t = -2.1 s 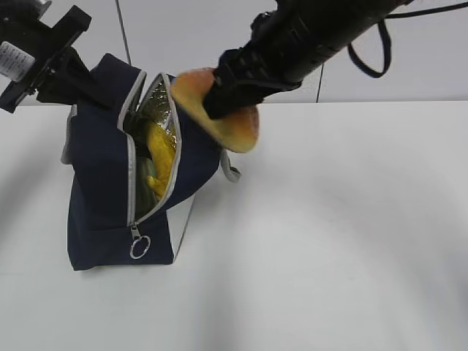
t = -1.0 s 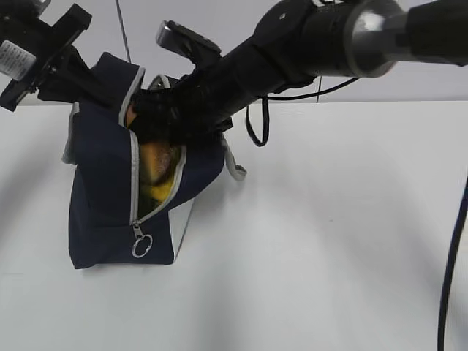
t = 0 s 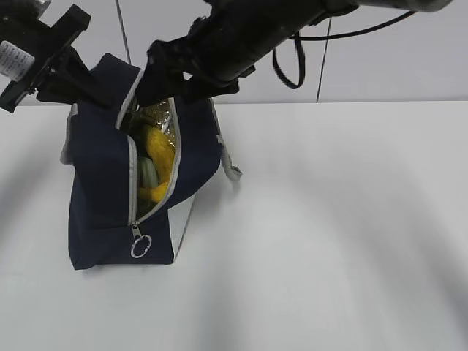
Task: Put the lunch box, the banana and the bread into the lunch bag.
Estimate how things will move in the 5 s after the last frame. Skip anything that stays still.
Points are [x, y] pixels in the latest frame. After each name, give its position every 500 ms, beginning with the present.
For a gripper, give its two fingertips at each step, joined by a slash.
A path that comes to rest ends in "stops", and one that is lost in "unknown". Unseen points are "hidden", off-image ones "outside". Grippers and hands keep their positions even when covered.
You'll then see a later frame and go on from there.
navy zippered lunch bag: [141, 163] [141, 163] [141, 163] [146, 159] [180, 141] [218, 126] [225, 127] [222, 136] [223, 144] [224, 147] [226, 146]
golden bread roll: hidden hidden hidden hidden hidden [219, 141] [227, 143] hidden [227, 143] stops
yellow banana: [159, 165] [159, 165] [159, 165] [164, 164] [194, 161] [226, 159] [231, 161] hidden [230, 172] [230, 172] hidden
green lunch box: [143, 183] [143, 183] [143, 183] [149, 181] [156, 179] hidden hidden hidden hidden hidden hidden
robot's left gripper: [110, 104]/[110, 104] [110, 104]/[110, 104] [110, 105]/[111, 105] [110, 105]/[111, 105] [151, 89]/[151, 89] [177, 58]/[177, 58] [187, 76]/[187, 76] [191, 81]/[191, 81] [185, 95]/[185, 95] [184, 102]/[186, 100] [164, 86]/[182, 63]
robot's right gripper: [148, 100]/[184, 98] [204, 98]/[231, 102] [189, 121]/[207, 128] [196, 123]/[197, 123] [210, 80]/[210, 80] [248, 64]/[248, 64] [245, 73]/[245, 73] [251, 75]/[252, 75] [252, 99]/[253, 99] [249, 100]/[257, 100] [258, 89]/[288, 84]

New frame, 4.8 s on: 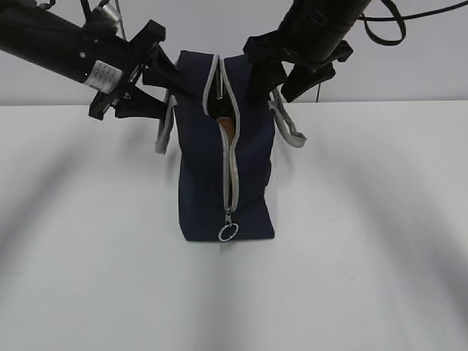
robot's left gripper: [174, 111]/[192, 92] [115, 51]/[138, 29] [70, 64]/[96, 47] [67, 78]/[94, 62] [66, 79]/[92, 63] [61, 82]/[87, 68] [61, 82]/[87, 68] [61, 82]/[86, 68] [59, 82]/[85, 69] stops
robot's right gripper: [251, 102]/[280, 98] [273, 46]/[306, 39] [261, 109]/[296, 89] [259, 172]/[294, 148] [264, 231]/[296, 209] [240, 261]/[263, 237] [223, 264]/[245, 241] [210, 255]/[232, 234] [218, 266]/[240, 245] [215, 254]/[237, 235] [210, 251]/[231, 232]

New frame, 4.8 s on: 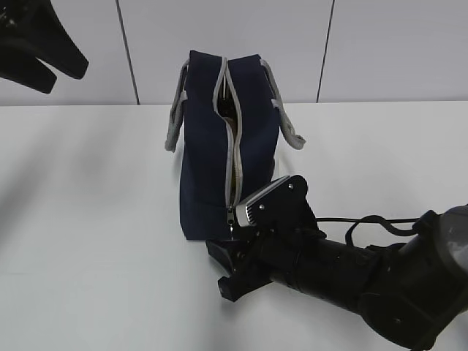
navy zippered lunch bag: [229, 146] [229, 146] [229, 146] [229, 146] [230, 146] [230, 146] [230, 146] [230, 146] [228, 142] [227, 138] [222, 130]
robot's left gripper: [57, 84]/[82, 71] [56, 84]/[82, 72] [56, 84]/[82, 72] [56, 84]/[82, 72] [56, 84]/[82, 72] [56, 84]/[82, 72] [56, 84]/[82, 72] [56, 84]/[82, 72] [56, 84]/[82, 72] [57, 84]/[82, 72] [63, 74]/[87, 63]
robot's right gripper: [210, 250]/[231, 231] [221, 240]/[233, 232] [228, 234]/[228, 234] [230, 239]/[230, 239] [226, 233]/[226, 233] [236, 239]/[236, 239] [232, 230]/[232, 230] [223, 198]/[223, 198] [205, 191]/[205, 191] [219, 157]/[219, 157] [204, 111]/[204, 111]

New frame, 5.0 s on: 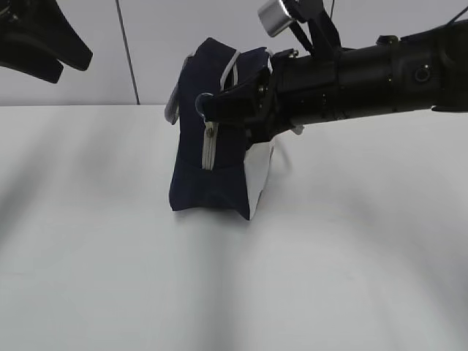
navy zippered lunch bag: [222, 129] [222, 134] [223, 138] [224, 138] [224, 132] [224, 133] [224, 133] [224, 130] [226, 133] [227, 137] [224, 133]
robot's left gripper: [64, 72]/[87, 62] [105, 110]/[123, 101] [113, 116]/[130, 107] [114, 115]/[130, 107] [117, 109]/[133, 101] [117, 107]/[133, 100] [118, 107]/[133, 100] [118, 106]/[133, 99] [119, 105]/[134, 98] [132, 103]/[145, 97] [156, 97]/[168, 91]
robot's right gripper: [203, 108]/[203, 108] [210, 130]/[210, 130] [213, 133]/[213, 133] [211, 108]/[211, 108] [215, 90]/[215, 90] [215, 89]/[215, 89] [218, 90]/[218, 90] [219, 61]/[219, 61] [222, 51]/[222, 51] [218, 43]/[218, 43] [208, 36]/[208, 36]

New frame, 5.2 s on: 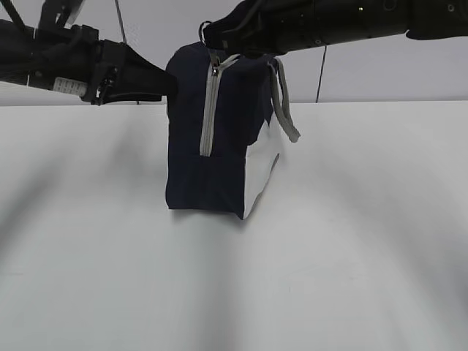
navy zippered lunch bag: [222, 132] [223, 134] [224, 135] [223, 137] [214, 143] [211, 154] [209, 160] stops
robot's left gripper: [165, 93]/[176, 87] [179, 98]/[187, 91] [194, 100]/[196, 99] [192, 104]/[193, 104] [183, 105]/[183, 105] [177, 126]/[177, 125] [171, 144]/[171, 144] stops
robot's right gripper: [208, 37]/[208, 37] [208, 41]/[208, 41] [208, 42]/[208, 42] [210, 41]/[210, 41] [209, 20]/[209, 20] [214, 26]/[214, 26] [216, 37]/[216, 37] [219, 29]/[219, 29] [220, 32]/[220, 32] [244, 47]/[244, 47] [238, 61]/[238, 61]

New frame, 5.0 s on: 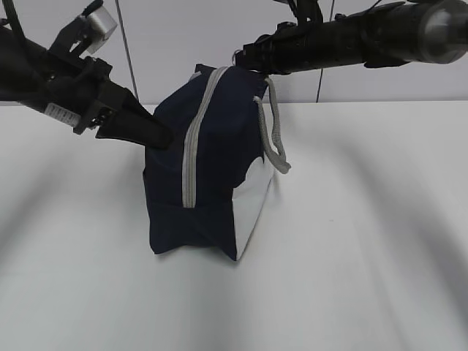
navy zippered lunch bag: [208, 162] [207, 160] [206, 159] [209, 161] [210, 164] [212, 168] [214, 170] [219, 168] [225, 162] [226, 165] [227, 168]
robot's left gripper: [169, 143]/[169, 143] [169, 144]/[169, 144] [168, 148]/[168, 148] [141, 121]/[156, 115] [150, 49]/[170, 32] [188, 77]/[205, 62] [204, 87]/[221, 74] [212, 78]/[214, 77] [219, 76]/[221, 75] [222, 72]/[223, 72] [222, 73]/[223, 72]
robot's right gripper: [239, 61]/[239, 61] [237, 45]/[237, 45] [231, 40]/[231, 40] [230, 49]/[230, 49] [228, 50]/[228, 50] [228, 51]/[228, 51] [230, 54]/[230, 54] [232, 54]/[232, 54] [235, 56]/[235, 56] [236, 74]/[236, 74] [234, 90]/[234, 90]

